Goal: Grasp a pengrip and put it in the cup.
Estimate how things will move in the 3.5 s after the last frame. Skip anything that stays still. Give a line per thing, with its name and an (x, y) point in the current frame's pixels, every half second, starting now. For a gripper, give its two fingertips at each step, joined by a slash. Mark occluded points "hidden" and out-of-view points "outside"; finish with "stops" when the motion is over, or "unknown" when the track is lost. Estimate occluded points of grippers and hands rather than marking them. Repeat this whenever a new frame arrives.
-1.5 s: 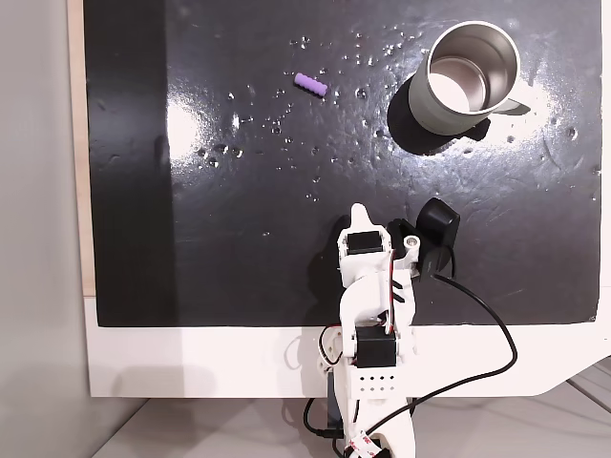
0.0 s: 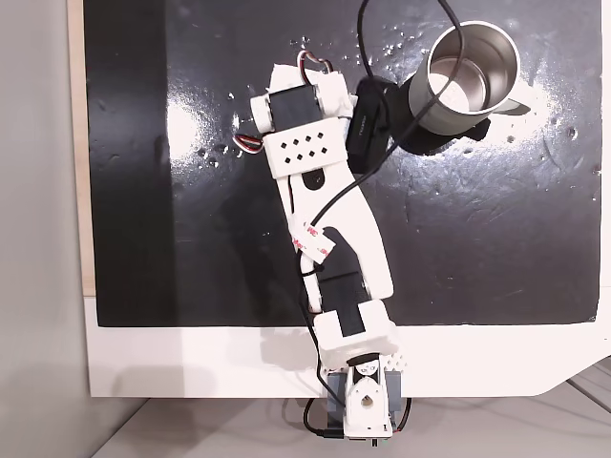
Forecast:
purple pen grip: hidden hidden hidden hidden hidden hidden (463, 80) (494, 66)
gripper: (293, 97)/(293, 97) (297, 88)/(295, 97) (304, 84)/(298, 110) (311, 84)/(304, 109) (317, 83)/(317, 84) (321, 60)/(321, 60) (479, 60)/(478, 61) (506, 46)/(504, 51)

